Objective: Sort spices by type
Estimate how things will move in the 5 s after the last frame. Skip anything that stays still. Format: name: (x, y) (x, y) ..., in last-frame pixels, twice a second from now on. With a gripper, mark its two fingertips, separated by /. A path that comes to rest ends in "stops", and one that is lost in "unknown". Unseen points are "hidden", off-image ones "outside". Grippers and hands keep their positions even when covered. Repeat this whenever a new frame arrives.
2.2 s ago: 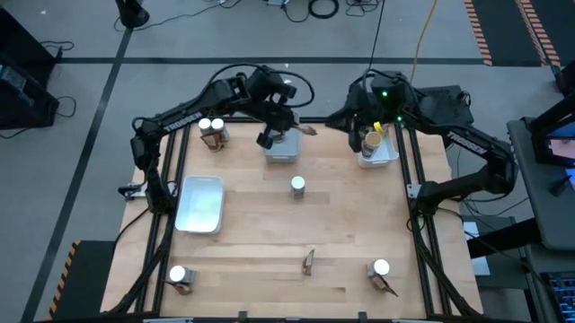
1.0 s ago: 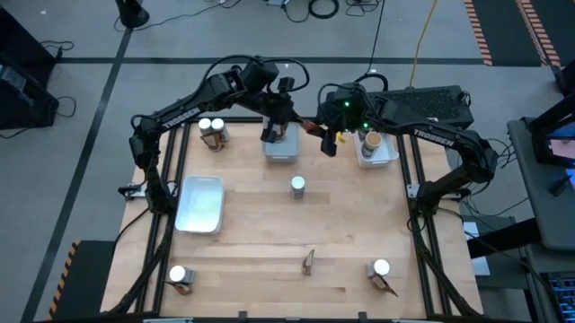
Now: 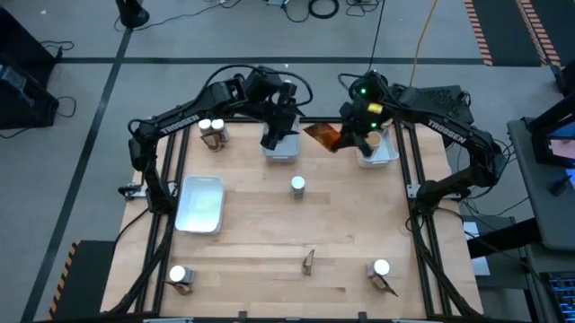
orange and brown spice packet: (324, 136) (335, 141) (336, 156) (335, 162) (334, 159) (330, 158) (329, 155) (322, 146) (303, 137) (276, 133) (260, 130)
robot's left gripper: (305, 117)/(299, 133) (317, 127)/(306, 136) (332, 126)/(322, 131) (335, 141)/(325, 143) (333, 152)/(323, 154) (330, 153)/(326, 153) (328, 150)/(328, 150) (320, 142)/(320, 142) (295, 129)/(295, 129) (264, 125)/(264, 125) (250, 127)/(250, 127)
robot's right gripper: (331, 147)/(330, 146) (346, 155)/(346, 154) (349, 170)/(348, 170) (349, 170)/(348, 171) (348, 173)/(347, 173) (345, 172)/(344, 172) (342, 171)/(338, 172) (344, 149)/(336, 150) (341, 133)/(339, 128) (329, 113)/(330, 103) (320, 106)/(321, 94)

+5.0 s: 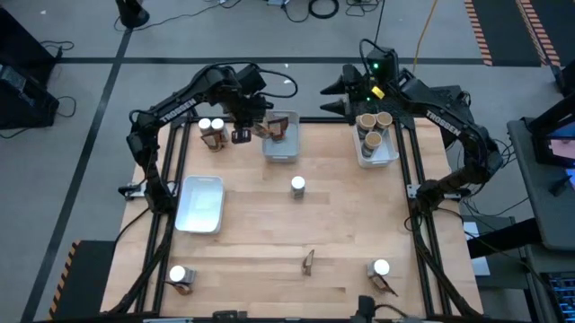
orange and brown spice packet: (260, 130) (248, 134) (258, 135) (268, 136) (279, 137) (274, 138) (271, 139) stops
robot's left gripper: (250, 127)/(250, 127) (239, 131)/(239, 131) (261, 132)/(261, 132) (275, 124)/(275, 124) (272, 134)/(272, 134) (269, 135)/(269, 135) stops
robot's right gripper: (320, 106)/(321, 94) (333, 98)/(334, 94) (338, 98)/(338, 98) (338, 98)/(338, 98) (340, 105)/(340, 105) (340, 106)/(340, 106) stops

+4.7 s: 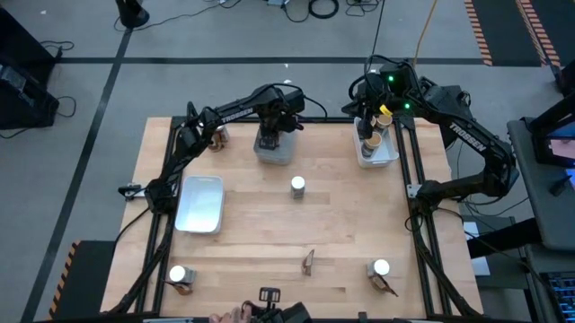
robot's left gripper: (269, 131)/(268, 133) (270, 132)/(270, 135) (266, 119)/(266, 122) (250, 150)/(250, 153) (228, 206)/(228, 209) (230, 235)/(228, 238) (252, 233)/(251, 237) (278, 218)/(277, 222) (241, 146)/(241, 149) (215, 120)/(219, 128) (208, 126)/(212, 138)
robot's right gripper: (342, 110)/(342, 110) (342, 111)/(342, 111) (342, 111)/(342, 111) (336, 122)/(336, 122) (327, 151)/(327, 151) (326, 196)/(326, 196) (331, 231)/(331, 231) (346, 239)/(346, 239) (357, 215)/(357, 215) (365, 164)/(365, 164) (363, 151)/(363, 151)

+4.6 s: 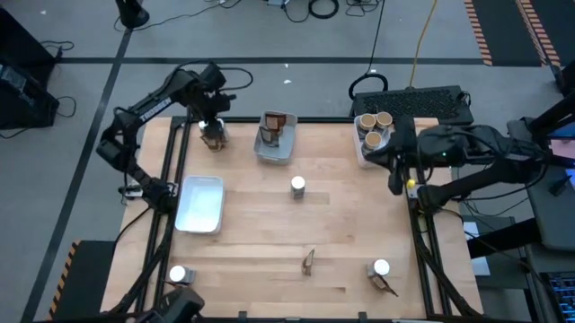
orange and brown spice packet: (212, 141) (212, 141) (212, 141) (212, 141) (211, 139) (234, 135) (258, 135) (268, 138) (267, 141) (266, 138) (264, 137)
robot's left gripper: (214, 122)/(218, 132) (208, 127)/(211, 140) (210, 130)/(213, 142) (210, 135)/(211, 137) (208, 137)/(208, 137) (227, 131)/(227, 132) (256, 131)/(256, 131) (261, 135)/(261, 135) (264, 137)/(264, 137) (267, 132)/(267, 132) (266, 130)/(266, 131)
robot's right gripper: (364, 158)/(364, 158) (361, 148)/(361, 148) (329, 132)/(329, 132) (327, 131)/(327, 131) (328, 133)/(328, 133) (330, 128)/(330, 128) stops

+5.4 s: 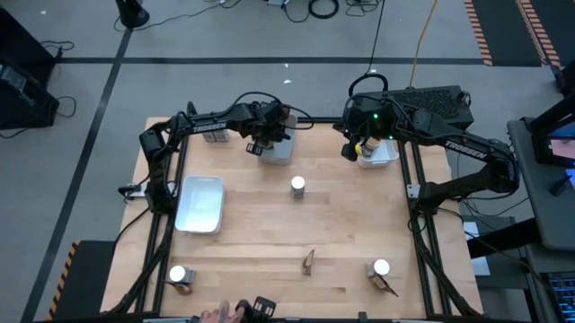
orange and brown spice packet: (180, 288) (180, 288) (180, 288) (180, 288) (180, 288) (180, 288) hidden hidden hidden hidden (246, 251)
robot's left gripper: (267, 128)/(265, 132) (265, 118)/(261, 132) (259, 114)/(260, 130) (231, 171)/(233, 183) (202, 216)/(200, 232) (187, 258)/(180, 276) (182, 276)/(173, 295) (182, 285)/(174, 300) (178, 290)/(175, 295) (186, 295)/(186, 295) (240, 251)/(240, 252)
robot's right gripper: (333, 127)/(333, 127) (334, 128)/(334, 128) (334, 128)/(334, 128) (329, 131)/(329, 131) (325, 129)/(325, 129) (323, 129)/(323, 129) (314, 133)/(314, 133) (312, 126)/(312, 126) stops

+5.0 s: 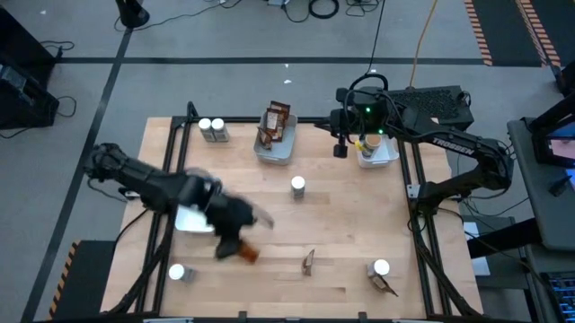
orange and brown spice packet: (246, 251) (256, 178) (229, 159) (232, 163) (233, 163) (233, 162) (233, 162) (233, 162) (233, 163) (233, 163) (235, 167)
robot's left gripper: (240, 251)/(240, 252) (257, 177)/(257, 177) (230, 154)/(230, 154) (231, 157)/(231, 157) (230, 156)/(235, 158) (233, 141)/(238, 149) (233, 142)/(225, 151) (231, 145)/(222, 154) (236, 145)/(226, 153) (231, 151)/(221, 158) (235, 157)/(226, 163)
robot's right gripper: (315, 125)/(315, 125) (324, 125)/(324, 125) (330, 125)/(330, 125) stops

